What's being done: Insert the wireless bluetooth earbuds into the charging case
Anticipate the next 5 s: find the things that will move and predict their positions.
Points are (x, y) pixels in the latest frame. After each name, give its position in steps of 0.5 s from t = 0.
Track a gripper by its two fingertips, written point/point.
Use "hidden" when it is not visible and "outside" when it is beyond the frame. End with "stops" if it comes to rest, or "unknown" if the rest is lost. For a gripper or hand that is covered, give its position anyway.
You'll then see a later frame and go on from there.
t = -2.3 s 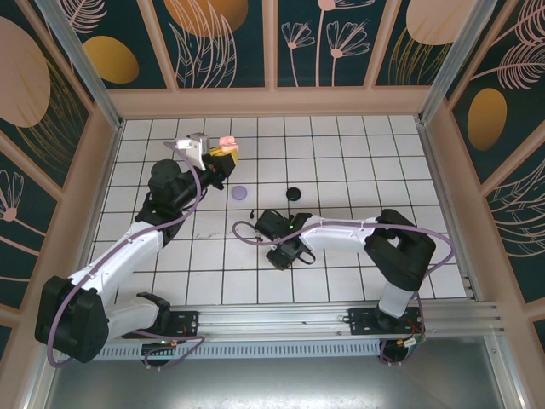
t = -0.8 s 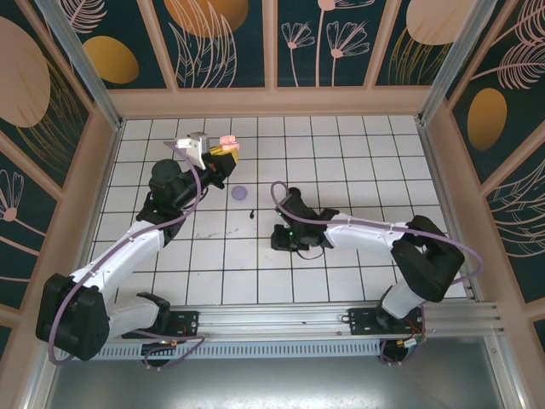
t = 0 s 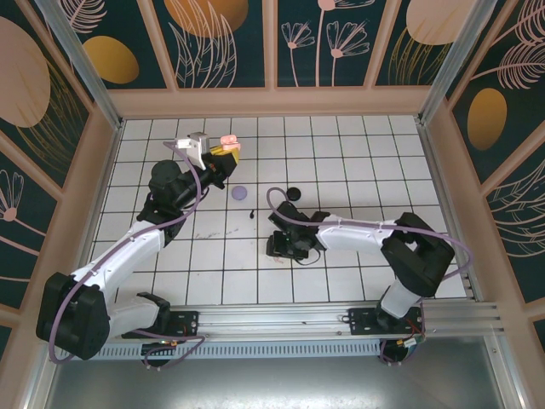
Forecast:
pink charging case: (230, 142) (218, 140) (212, 139) (212, 139) (212, 140) (212, 140) (212, 141) (213, 141) (215, 143) (220, 152) (234, 162)
pink earbud: (278, 259) (278, 259) hidden hidden hidden hidden hidden hidden hidden hidden (263, 151)
robot's left gripper: (232, 148)/(236, 150) (221, 146)/(225, 147) (214, 145)/(218, 146) (214, 145)/(218, 146) (214, 145)/(218, 147) (214, 146)/(218, 147) (214, 146)/(218, 147) (215, 147)/(219, 148) (217, 147)/(221, 148) (222, 159)/(226, 161) (237, 168)/(241, 172)
robot's right gripper: (272, 251)/(286, 253) (273, 247)/(287, 243) (272, 259)/(284, 253) (273, 256)/(283, 251) (272, 257)/(281, 253) (272, 258)/(280, 254) (272, 257)/(278, 255) (278, 254)/(281, 253) (274, 221)/(277, 221) (270, 172)/(272, 173) (265, 141)/(266, 142)

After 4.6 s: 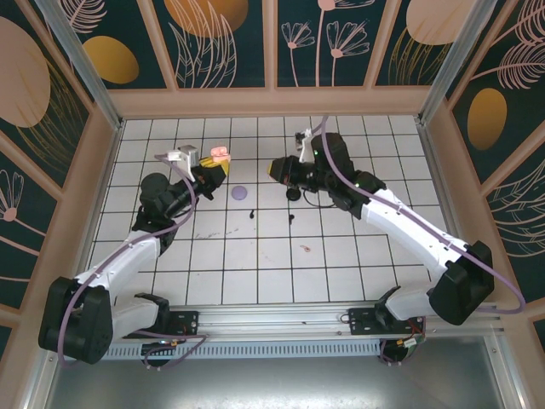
pink charging case: (221, 154) (237, 164) (241, 156) (244, 149) (243, 148) (244, 148) (244, 149) (245, 148) (245, 147) (248, 148) (255, 154)
pink earbud: hidden (263, 151) (267, 147) (254, 149) (250, 147) (248, 147) (246, 147) (247, 149) (247, 150) (250, 152) (258, 156)
robot's left gripper: (223, 159)/(226, 161) (238, 168)/(242, 172) (242, 161)/(247, 165) (245, 152)/(250, 155) (244, 151)/(249, 154) (245, 151)/(250, 155) (245, 151)/(250, 155) (246, 152)/(251, 156) (247, 150)/(252, 154) (247, 149)/(252, 153) (255, 156)/(259, 160)
robot's right gripper: (269, 169)/(272, 170) (265, 141)/(266, 141) (271, 137)/(272, 138) (258, 139)/(259, 140) (255, 139)/(255, 139) (252, 137)/(253, 138) (250, 139)/(250, 140) (252, 144)/(253, 145) (252, 147)/(255, 148) (252, 149)/(262, 153) (278, 139)/(278, 139)

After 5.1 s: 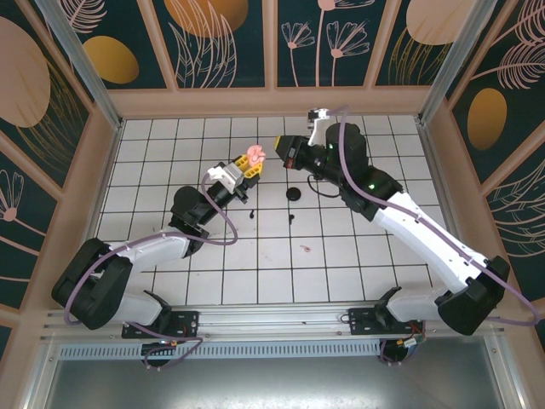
robot's right gripper: (277, 141)/(277, 141) (274, 163)/(274, 163) (270, 161)/(270, 161) (268, 163)/(269, 163) (266, 166)/(266, 166) (266, 167)/(266, 167) (259, 171)/(260, 171) (305, 159)/(305, 159) (307, 215)/(320, 217) (299, 242)/(313, 245) (291, 234)/(307, 235)

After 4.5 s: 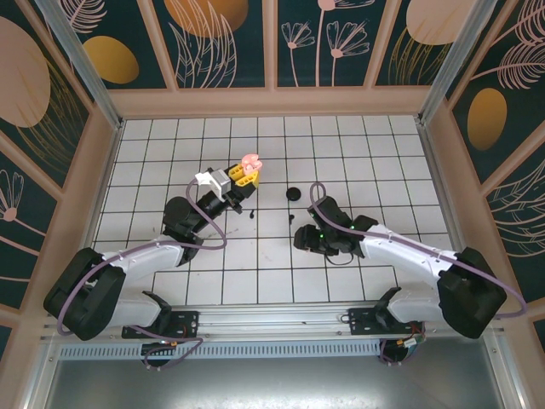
pink earbud: (306, 248) (306, 248) (306, 248) hidden hidden (310, 258) hidden hidden (302, 257) stops
robot's right gripper: (299, 242)/(313, 245) (291, 234)/(307, 235) (288, 237)/(303, 236) (283, 246)/(298, 244) (288, 255)/(302, 253) (281, 239)/(297, 239) (301, 265)/(317, 267) (300, 260)/(316, 262) (296, 255)/(311, 258) (286, 243)/(301, 245) (293, 249)/(308, 250)

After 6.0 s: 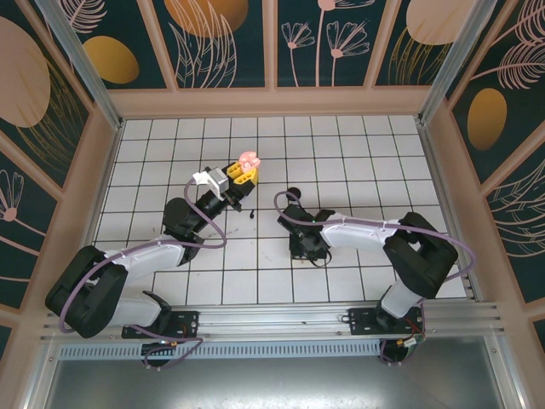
pink charging case: (249, 161) (249, 161) (251, 164) (255, 161) (257, 155) (256, 153) (257, 154) stops
pink earbud: (302, 257) hidden hidden (281, 146) (270, 147) (265, 155) (264, 156) (263, 157) (262, 158) hidden (265, 161)
robot's left gripper: (252, 165)/(255, 169) (252, 165)/(255, 169) (253, 167)/(257, 172) (257, 166)/(260, 170) (260, 158)/(263, 163) stops
robot's right gripper: (300, 254)/(305, 255) (299, 249)/(301, 249) (295, 172)/(297, 173) (286, 133)/(288, 133) (273, 140)/(275, 140) (267, 144)/(269, 144) (266, 147)/(267, 147) (266, 151)/(267, 151) (264, 156)/(269, 156) (257, 151)/(277, 149) (280, 125)/(287, 126)

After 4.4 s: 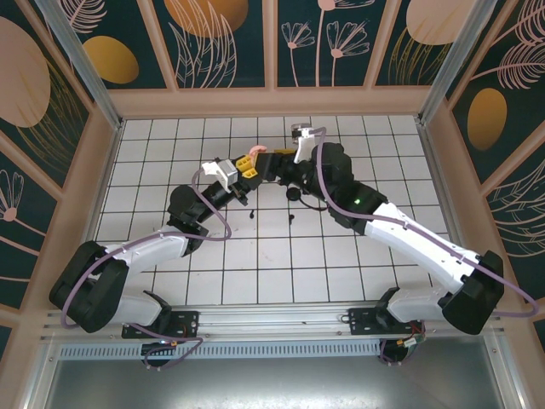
pink charging case: (258, 154) (258, 155) (265, 165) (258, 170) (250, 175) (239, 201) (232, 214) stops
pink earbud: hidden (260, 158) (266, 168) hidden hidden hidden hidden hidden hidden hidden hidden
pink earbud: hidden (264, 158) (270, 169) hidden hidden hidden hidden hidden hidden hidden hidden
robot's left gripper: (261, 159)/(265, 164) (261, 159)/(264, 164) (265, 170)/(269, 175) (270, 177)/(273, 182) (250, 177)/(254, 179) (233, 211)/(237, 210) (232, 213)/(237, 212) (221, 212)/(232, 207) (200, 182)/(223, 178) (187, 160)/(215, 158) (184, 160)/(212, 157)
robot's right gripper: (257, 155)/(275, 153) (282, 129)/(296, 130) (262, 141)/(262, 141) (271, 167)/(271, 167) (304, 170)/(309, 172) (297, 188)/(307, 191) (293, 190)/(311, 193) (288, 187)/(309, 188) (287, 192)/(307, 186) (285, 194)/(303, 185) (286, 197)/(304, 187)

